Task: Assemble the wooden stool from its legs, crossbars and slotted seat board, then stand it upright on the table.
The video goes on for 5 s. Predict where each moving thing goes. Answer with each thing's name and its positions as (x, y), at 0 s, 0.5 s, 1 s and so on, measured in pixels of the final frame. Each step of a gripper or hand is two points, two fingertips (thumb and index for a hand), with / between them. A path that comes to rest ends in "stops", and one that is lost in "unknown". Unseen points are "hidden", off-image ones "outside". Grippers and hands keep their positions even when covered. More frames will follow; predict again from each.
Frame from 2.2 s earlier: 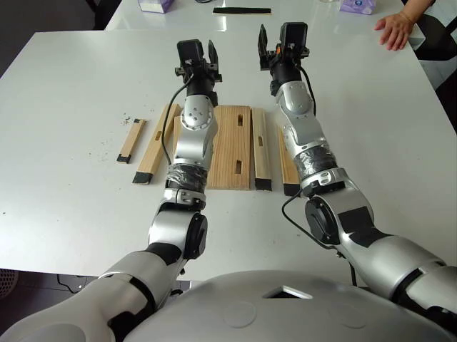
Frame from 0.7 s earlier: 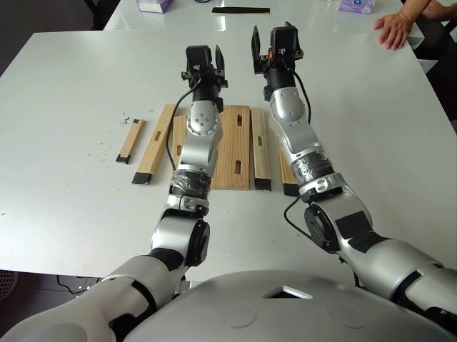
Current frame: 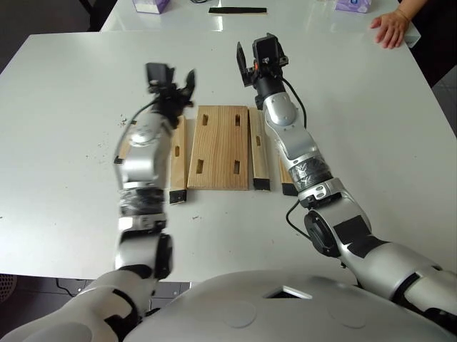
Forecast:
short wooden crossbar: (131, 140) (131, 140) (131, 140) (132, 141) (148, 93) (178, 49) (213, 61) (248, 73) (252, 80) (264, 77) (287, 90)
left gripper: (166, 67)/(193, 69) (110, 138)/(128, 140) (118, 145)/(134, 147) (122, 149)/(136, 150) (140, 109)/(152, 108) (169, 74)/(181, 73) (197, 86)/(209, 90) (226, 98)/(236, 107) (229, 100)/(239, 111) (220, 105)/(230, 116) (185, 99)/(198, 102)
right gripper: (239, 41)/(268, 33) (243, 46)/(273, 38) (243, 48)/(272, 39) (242, 49)/(271, 40) (235, 48)/(262, 43) (232, 47)/(251, 46) (240, 49)/(248, 42) (248, 50)/(244, 39) (249, 51)/(248, 43) (261, 55)/(264, 46) (282, 81)/(286, 69)
human hand: (371, 27)/(376, 42) (378, 28)/(383, 41) (407, 10)/(412, 20) outside outside outside outside outside outside outside outside

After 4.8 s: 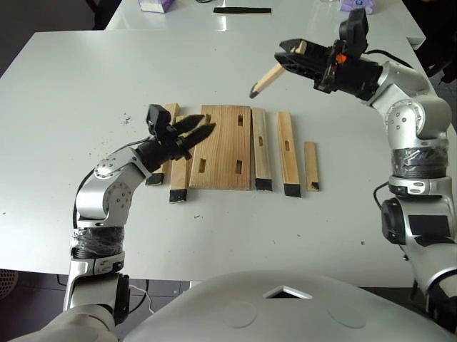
short wooden crossbar: (278, 69) (300, 122) (300, 132) (296, 132) (295, 131) (296, 129) (297, 129) (298, 129) (300, 129) (297, 129) (295, 129)
left gripper: (204, 115)/(216, 124) (157, 76)/(171, 70) (139, 84)/(152, 76) (146, 85)/(160, 78) (152, 83)/(165, 77) (150, 88)/(164, 82) (148, 93)/(162, 87) (149, 95)/(162, 88) (151, 93)/(164, 87) (150, 96)/(163, 89) (141, 103)/(154, 96)
right gripper: (274, 55)/(280, 44) (293, 119)/(294, 107) (291, 132)/(293, 119) (286, 131)/(286, 119) (285, 130)/(285, 118) (284, 131)/(288, 116) (288, 97)/(297, 79) (286, 63)/(300, 44) (275, 41)/(292, 25) (264, 95)/(277, 80) (259, 150)/(271, 131)

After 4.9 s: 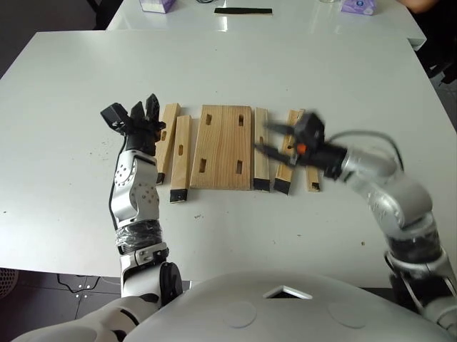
short wooden crossbar: (296, 129) (293, 128) (294, 128) (296, 128) (297, 128) (295, 128) (294, 128) (295, 128) (305, 96) (321, 43) (323, 13)
wooden leg with black tip: (288, 152) (287, 152) (288, 151) (289, 151) (291, 150) (291, 150) (290, 150) (289, 151) (286, 123) (281, 76) (270, 52)
left gripper: (141, 100)/(154, 93) (141, 115)/(154, 108) (143, 117)/(156, 110) (145, 119)/(158, 112) (147, 121)/(160, 114) (147, 119)/(160, 112) (146, 118)/(159, 111) (147, 120)/(159, 113) (157, 101)/(170, 92) (174, 68)/(189, 56) (196, 39)/(214, 26)
right gripper: (254, 145)/(264, 125) (276, 167)/(297, 155) (280, 166)/(301, 154) (284, 165)/(305, 154) (288, 164)/(309, 154) (286, 163)/(306, 152) (285, 162)/(304, 150) (285, 163)/(303, 150) (284, 141)/(300, 128) (282, 103)/(296, 90) (277, 88)/(289, 71)

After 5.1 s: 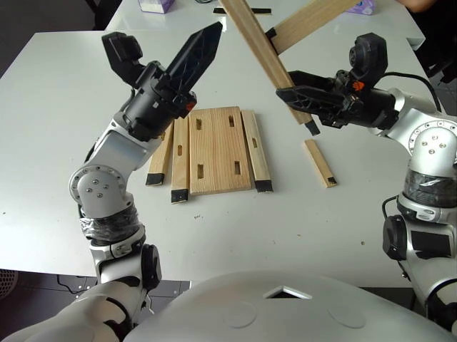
short wooden crossbar: (319, 14) (313, 39) (300, 62) (298, 62) (296, 60) (227, 80) (208, 113) (210, 132) (212, 138) (218, 141) (224, 144)
wooden leg with black tip: (266, 54) (236, 68) (231, 96) (231, 95) (228, 93) (174, 94) (158, 118) (159, 134) (161, 136) (170, 138) (178, 143)
left gripper: (202, 35)/(221, 22) (235, 46)/(243, 52) (243, 58)/(251, 68) (248, 62)/(254, 69) (246, 59)/(251, 68) (190, 71)/(201, 86) (177, 99)/(185, 118) (180, 116)/(187, 138) (184, 121)/(189, 142) (193, 124)/(196, 146) (201, 131)/(205, 152)
right gripper: (276, 91)/(287, 72) (269, 122)/(278, 98) (265, 140)/(271, 115) (264, 140)/(271, 115) (261, 138)/(268, 113) (273, 118)/(281, 99) (280, 113)/(290, 97) (280, 114)/(291, 98) (280, 115)/(292, 100) (277, 119)/(288, 103) (273, 124)/(284, 110)

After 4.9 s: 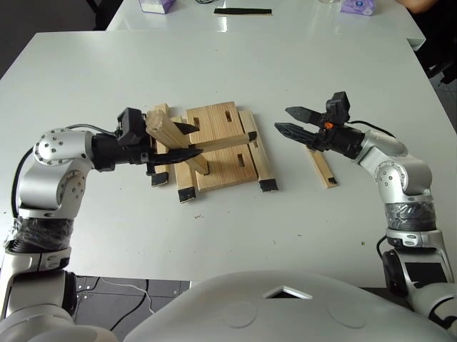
short wooden crossbar: (223, 143) (224, 151) (208, 166) stops
wooden leg with black tip: (161, 145) (160, 144) (154, 145) (154, 145) (154, 145) (152, 146) (151, 144) (138, 104) (141, 42) (193, 31) (230, 32)
wooden leg with black tip: (182, 159) (181, 159) (173, 162) stops
slotted wooden seat board: (219, 146) (221, 148) (213, 160) stops
wooden leg with black tip: (177, 142) (177, 151) (157, 170) stops
left gripper: (200, 129)/(204, 150) (199, 140)/(203, 163) (176, 163)/(178, 187) (126, 125)/(146, 138) (141, 150)/(162, 153) (138, 158)/(158, 161) (137, 158)/(156, 163) (129, 126)/(148, 127) (130, 79)/(152, 79) (170, 58)/(194, 76) (199, 52)/(223, 82)
right gripper: (274, 124)/(285, 109) (272, 126)/(283, 112) (273, 128)/(287, 117) (273, 125)/(288, 115) (278, 124)/(293, 116) (278, 132)/(293, 125) (274, 139)/(290, 132) (278, 126)/(296, 119) (286, 80)/(303, 76) (273, 30)/(281, 29) (261, 0)/(263, 0)

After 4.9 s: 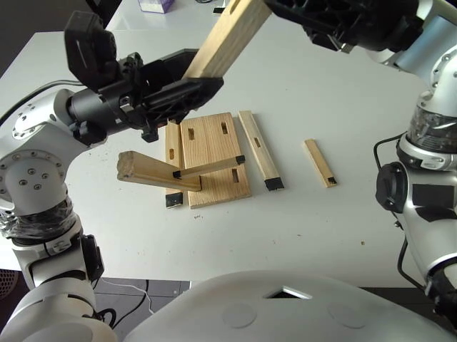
short wooden crossbar: (209, 167) (209, 167) (209, 167) (209, 167) (210, 167) (211, 166) (215, 165) (218, 158) (216, 150) (215, 147) (214, 146)
wooden leg with black tip: (230, 31) (231, 37) (246, 47) (275, 20) (276, 96) (274, 131) (269, 139) (265, 142) (263, 139) stops
slotted wooden seat board: (214, 160) (214, 160) (214, 160) (214, 160) (214, 160) (214, 159) (217, 158) (223, 152) (224, 146) (224, 142) (225, 142)
wooden leg with black tip: (159, 172) (159, 172) (159, 172) (159, 172) (159, 172) (160, 171) (164, 169) (168, 159) (168, 146) (167, 145) (166, 142)
left gripper: (200, 50)/(224, 80) (196, 60)/(218, 90) (208, 71)/(228, 102) (186, 47)/(201, 74) (147, 103)/(160, 103) (132, 125)/(145, 114) (135, 125)/(148, 115) (123, 116)/(136, 104) (70, 29)/(104, 19) (201, 92)/(220, 100) (230, 121)/(234, 124)
right gripper: (261, 0)/(263, 0) (261, 0)/(262, 0) (260, 4)/(262, 0) (300, 0)/(303, 0) (267, 99)/(268, 82) (252, 143)/(251, 121) (249, 151)/(246, 129) (245, 156)/(243, 135) (242, 152)/(242, 131) stops

